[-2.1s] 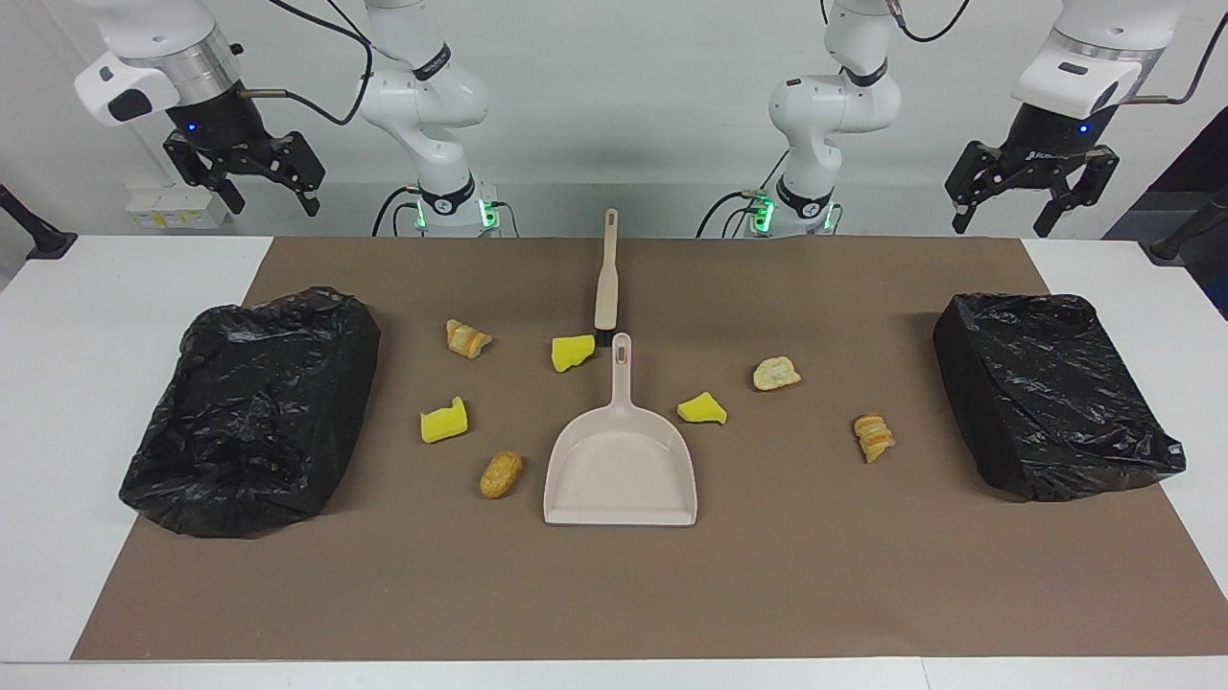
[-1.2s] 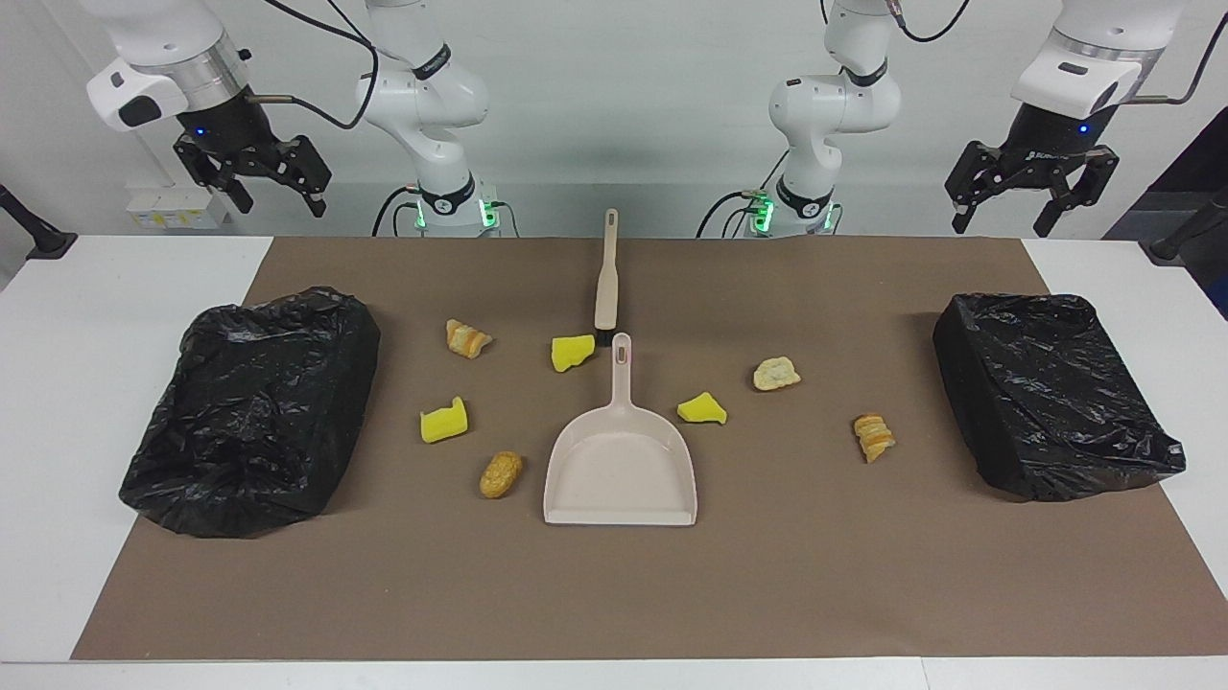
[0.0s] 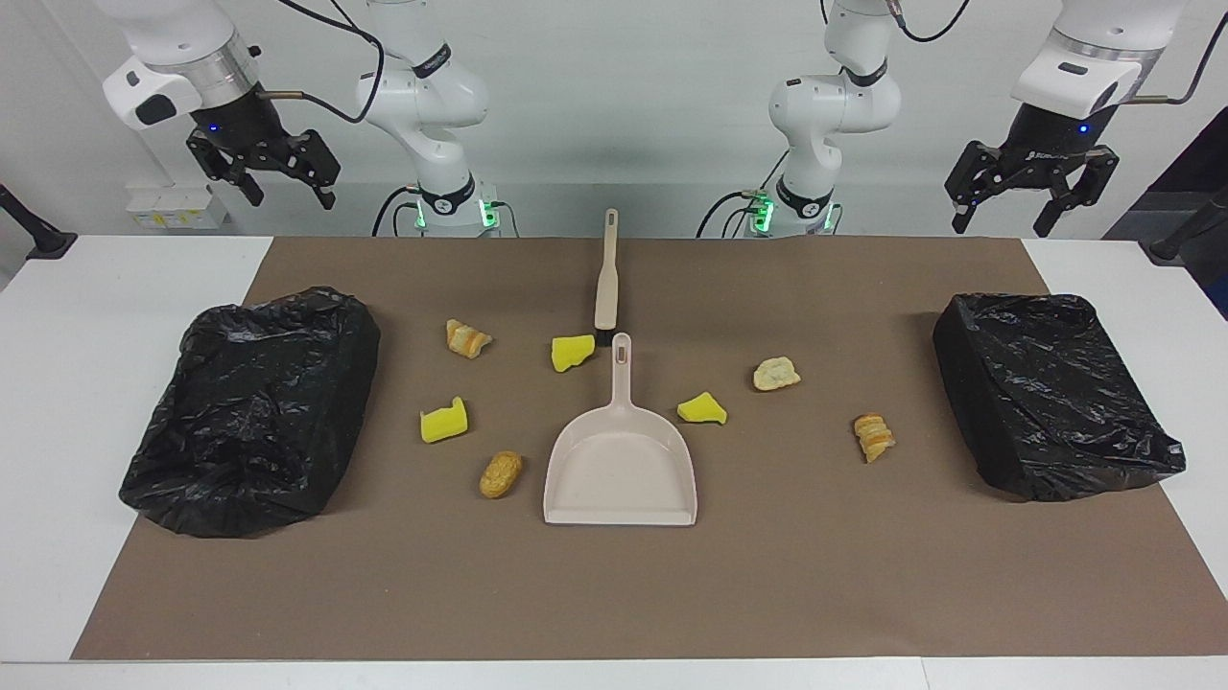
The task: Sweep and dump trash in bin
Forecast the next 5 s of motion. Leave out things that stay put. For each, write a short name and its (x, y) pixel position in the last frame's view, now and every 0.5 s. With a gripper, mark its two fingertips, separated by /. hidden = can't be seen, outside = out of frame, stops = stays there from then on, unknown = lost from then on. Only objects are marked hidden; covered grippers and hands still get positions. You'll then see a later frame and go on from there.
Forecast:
beige hand brush: (606, 286) (606, 286) (606, 286) (606, 286) hidden hidden (605, 285) (602, 281) (644, 287) (712, 298) (810, 341)
left gripper: (257, 205)/(328, 209) (288, 209)/(361, 209) (383, 227)/(456, 229) (437, 250)/(508, 251) (490, 299)/(560, 297) (565, 361)/(632, 356) (607, 389)/(667, 384) (601, 397)/(655, 392) (604, 390)/(641, 389) (608, 385)/(631, 384) (607, 378)/(626, 378)
right gripper: (959, 232)/(1040, 236) (958, 232)/(1038, 236) (888, 224)/(968, 234) (737, 221)/(809, 229) (647, 238)/(704, 245) (599, 257)/(639, 260) (601, 241)/(621, 241) (602, 239)/(621, 239) (637, 244)/(657, 243) (696, 254)/(715, 251) (781, 296)/(798, 288)

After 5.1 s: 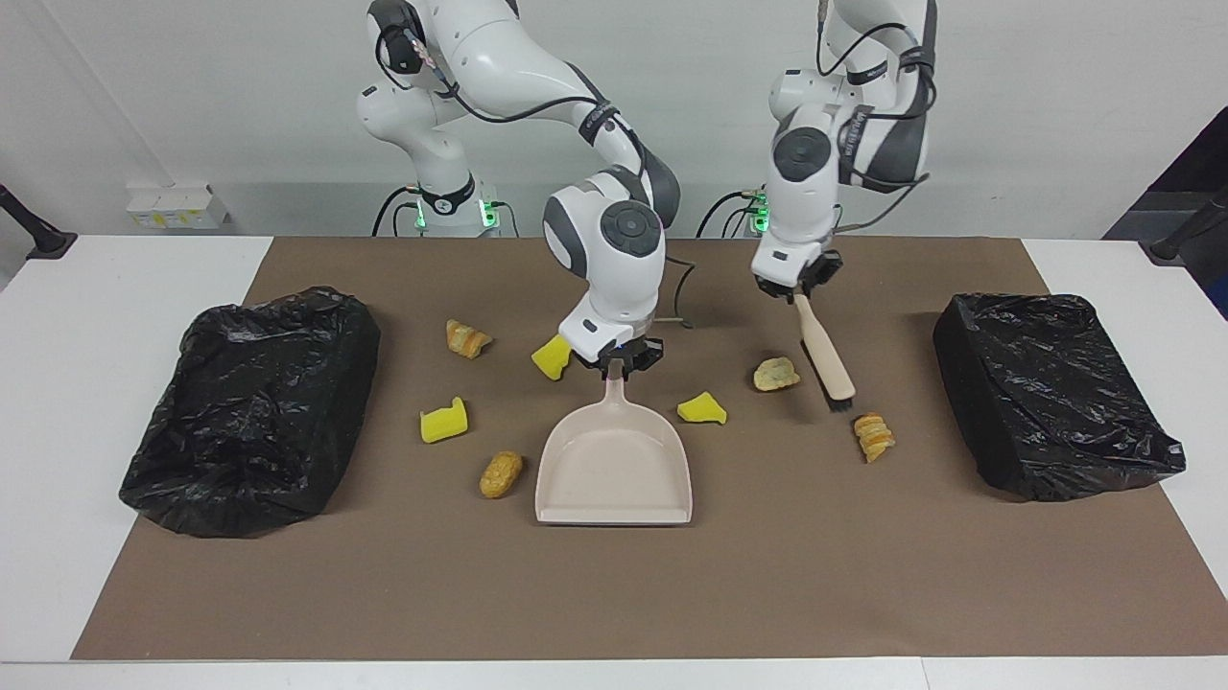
beige dustpan: (614, 452) (601, 434) (626, 410) (610, 379) (610, 362) (626, 373) (635, 380) (637, 381) (628, 378) stops
beige hand brush: (821, 347) (899, 393) (900, 400) (850, 391) (795, 385) (769, 384) (721, 370) (683, 363) (718, 346) (740, 331) (725, 324)
yellow sponge piece: (702, 408) (702, 408) (702, 408) (702, 408) (702, 408) (703, 405) (653, 392) (630, 379) (618, 374) stops
pale bread piece: (775, 374) (775, 374) (775, 374) (775, 374) (758, 370) (739, 362) (717, 345) (709, 343) (706, 343) stops
croissant piece: (873, 437) (873, 437) (870, 436) (833, 429) (778, 418) (743, 414) (687, 394) (650, 386) (639, 382) stops
left gripper: (606, 378)/(626, 378) (568, 354)/(587, 352) (546, 359)/(563, 351) (534, 366)/(543, 349) (545, 360)/(552, 343) (561, 369)/(569, 351) stops
right gripper: (791, 301)/(808, 293) (862, 345)/(882, 339) (866, 354)/(886, 348) (824, 347)/(845, 341) (774, 339)/(795, 335) (758, 336)/(779, 336) (721, 323)/(740, 325) (679, 312)/(698, 314) (698, 296)/(717, 292) (709, 289)/(728, 283) (693, 286)/(712, 280)

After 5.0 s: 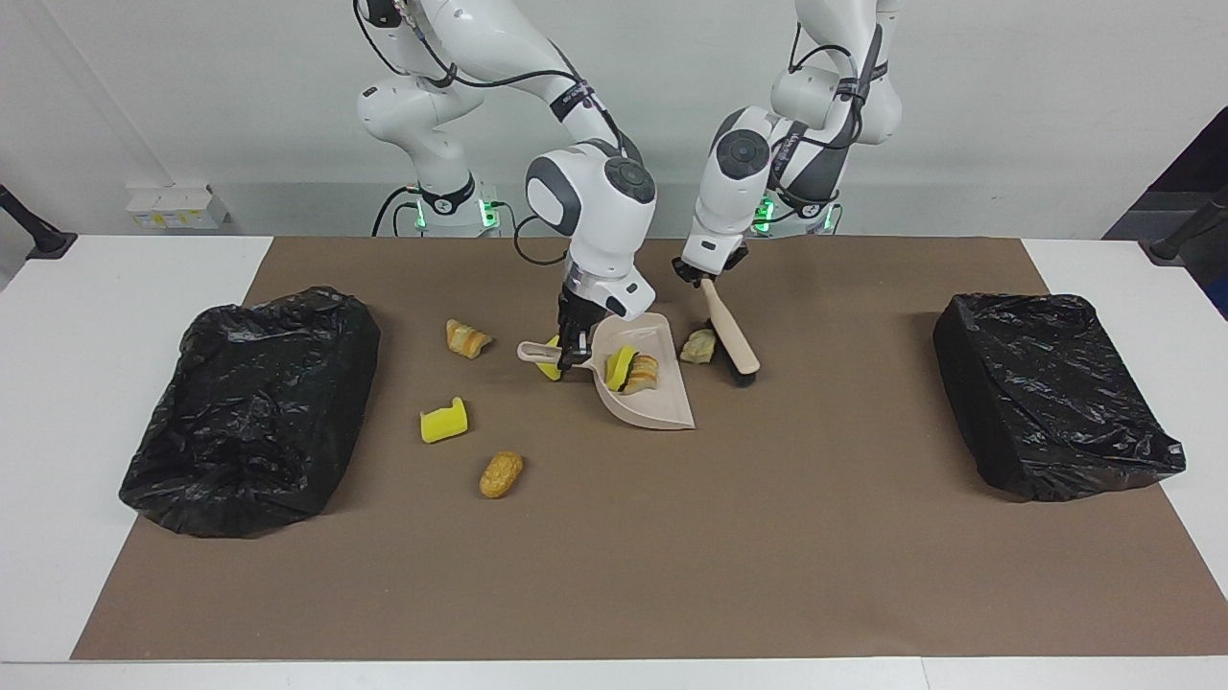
beige dustpan: (631, 370) (641, 377) (627, 393) (617, 399) (550, 382) (453, 360) (329, 341) (211, 325) (149, 314) (143, 300) (205, 315)
beige hand brush: (727, 324) (679, 326) (669, 321) (687, 308) (667, 286) (648, 267) stops
yellow sponge piece: (620, 366) (623, 375) (611, 389) (594, 395) (526, 382) (429, 363) (307, 340) (204, 327) (188, 347) (215, 375) (211, 378)
pale bread piece: (698, 345) (658, 356) (643, 366) (644, 368) (580, 347) (488, 325) (372, 309) (293, 313) (275, 333) (271, 341) hidden
croissant piece: (641, 372) (646, 387) (632, 403) (619, 412) (556, 396) (462, 376) (337, 357) (234, 349) (221, 363) (253, 378) hidden
left gripper: (566, 368)/(574, 351) (573, 370)/(581, 353) (555, 376)/(563, 359) (531, 378)/(540, 360) (453, 370)/(462, 352) (342, 353)/(352, 334) (208, 325)/(218, 306) (90, 299)/(102, 279) (37, 276)/(50, 255) (38, 255)/(53, 236) (95, 265)/(109, 249)
right gripper: (695, 286)/(714, 280) (656, 286)/(675, 280) (646, 279)/(665, 275) (660, 264)/(679, 261) (645, 245)/(665, 243) (631, 230)/(651, 230) (628, 234)/(650, 234) (637, 249)/(678, 250) (708, 271)/(771, 275) (836, 254)/(911, 262) (907, 233)/(989, 244)

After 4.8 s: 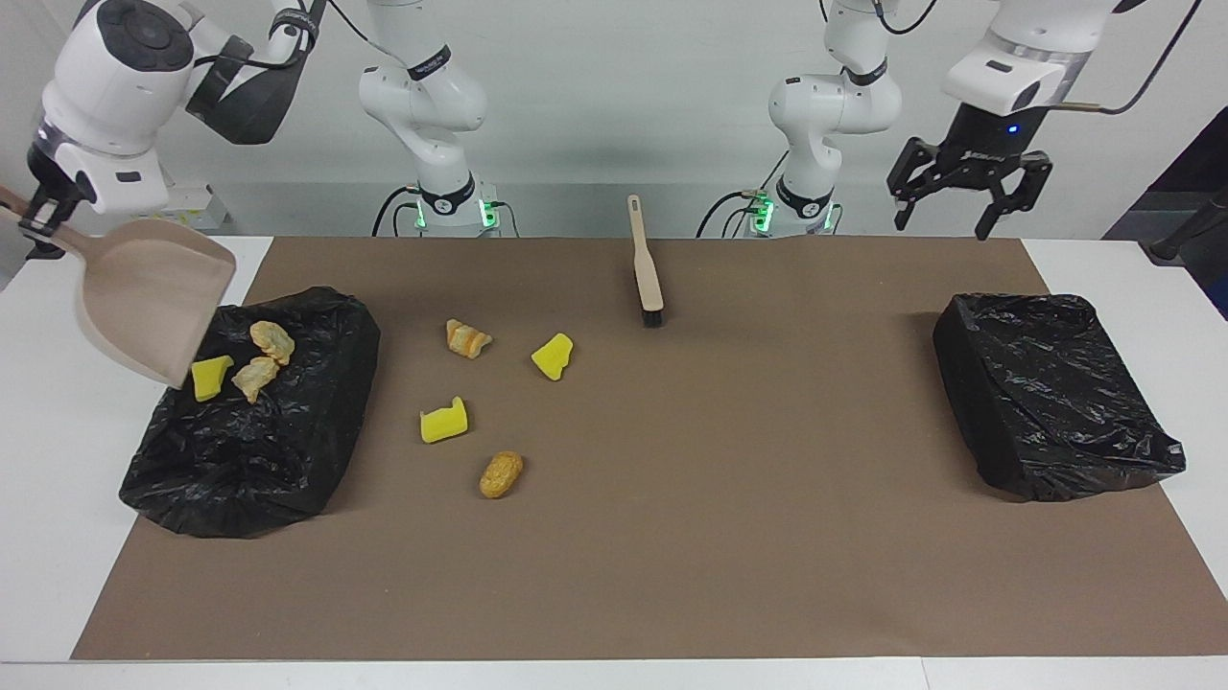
beige dustpan: (142, 293) (274, 340) (413, 394) (518, 435) (586, 448) (609, 469) stops
left gripper: (35, 243)/(50, 226) (168, 286)/(182, 272) (327, 323)/(346, 315) (469, 355)/(490, 349) (571, 366)/(592, 364) (597, 391)/(633, 393) (570, 360)/(635, 360) (615, 281)/(673, 277) (628, 251)/(672, 246) (629, 240)/(656, 237) (629, 234)/(649, 232)
right gripper: (900, 228)/(980, 238) (913, 234)/(995, 245) (917, 225)/(1001, 236) (917, 224)/(1001, 236) (915, 224)/(998, 236) (915, 222)/(998, 234) (914, 222)/(997, 234) (897, 222)/(981, 237) (818, 254)/(897, 268) (713, 299)/(786, 311) (632, 347)/(698, 358)

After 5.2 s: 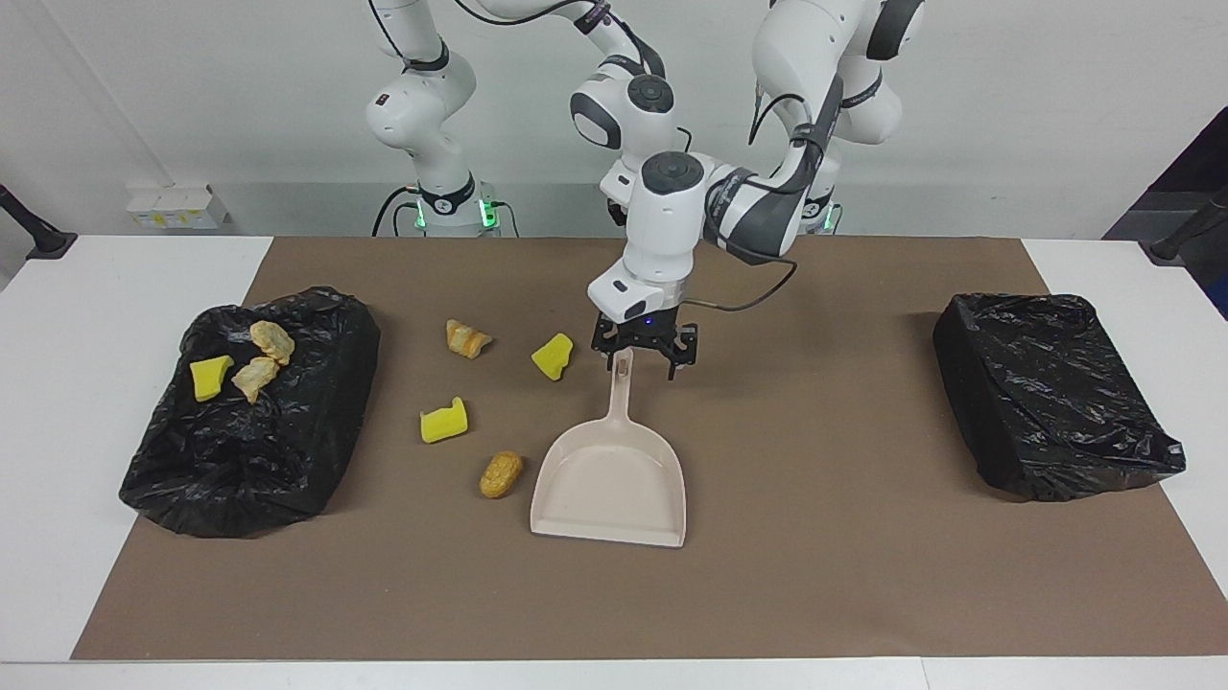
beige dustpan: (610, 470) (610, 470) (614, 476) (629, 481) (676, 477) (692, 466) (691, 450) (691, 438) (691, 429) stops
beige hand brush: hidden hidden hidden (447, 318) (407, 365) (432, 407) (487, 434) (571, 418) (639, 395) (585, 368) (514, 342)
notched yellow sponge piece: (443, 422) (443, 422) (443, 422) (443, 422) (443, 422) (465, 423) (520, 428) (592, 411) (653, 391) (664, 405) (664, 406)
oval brown bread roll: (501, 473) (501, 473) (501, 473) (501, 473) (501, 473) (509, 474) (529, 477) (605, 455) (686, 446) (695, 441) (700, 444)
left gripper: (629, 234)/(649, 232) (605, 228)/(625, 226) (532, 248)/(551, 248) (457, 271)/(476, 274) (415, 316)/(434, 319) (432, 357)/(451, 359) (472, 383)/(491, 380) (543, 371)/(563, 366) (609, 349)/(628, 343) (558, 313)/(577, 309) (503, 286)/(522, 286)
right gripper: (608, 368)/(672, 378) (592, 392)/(648, 398) (607, 398)/(646, 402) (637, 401)/(660, 404) (712, 401)/(731, 411) (748, 404)/(763, 421) (753, 397)/(765, 415) (754, 390)/(764, 408) stops

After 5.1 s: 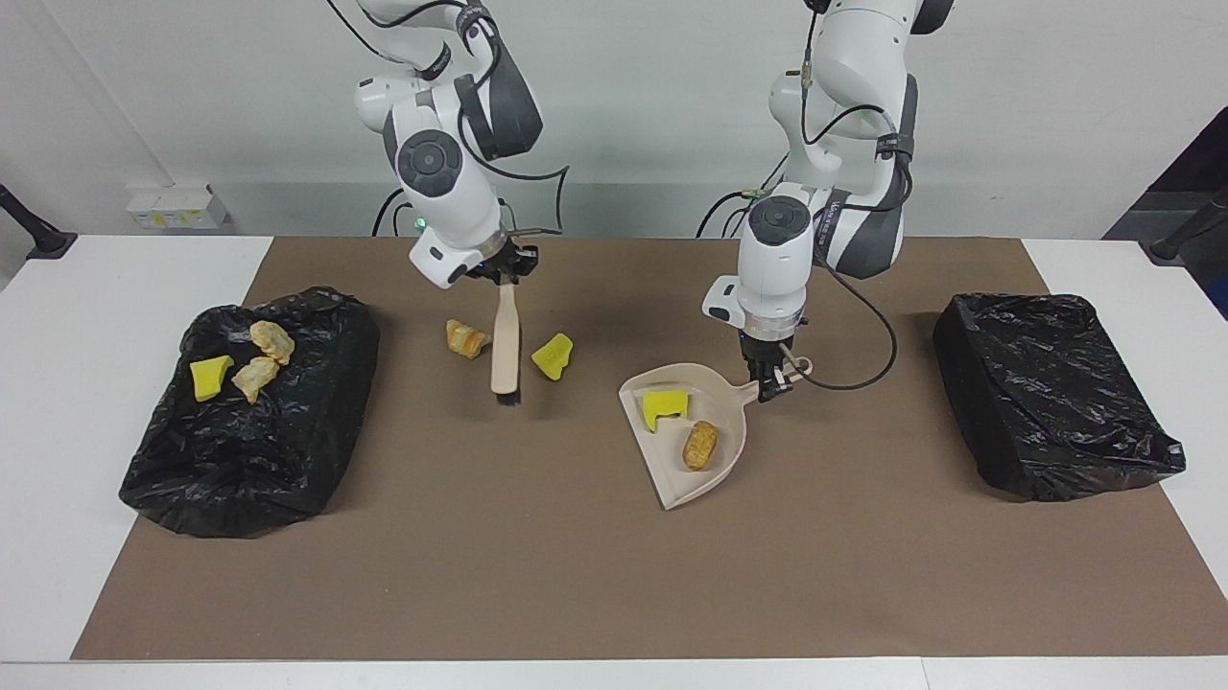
beige hand brush: (507, 339) (441, 298) (439, 283) (471, 295) (521, 316) (547, 340) (571, 385) (566, 405) (554, 411) (586, 407) (634, 394)
yellow sponge piece: (553, 355) (553, 355) (553, 355) (553, 355) (553, 355) (569, 367) (596, 406) (597, 408) (597, 408) (620, 406) (664, 402)
notched yellow sponge piece: (664, 406) (665, 406) (666, 406) (666, 406) (668, 404) (670, 404) (673, 401) (676, 400) (677, 399) (686, 399) (704, 399)
croissant piece: (466, 339) (466, 339) (466, 339) (484, 351) (521, 375) (547, 405) (578, 453) (583, 458) (590, 457) (621, 453) (672, 448)
left gripper: (497, 284)/(516, 284) (441, 248)/(460, 250) (445, 236)/(463, 240) (484, 250)/(501, 257) (542, 272)/(558, 281) (570, 294)/(586, 304) (593, 335)/(610, 345) (571, 347)/(590, 352) (544, 356)/(564, 355) (570, 357)/(589, 353) (617, 346)/(636, 342)

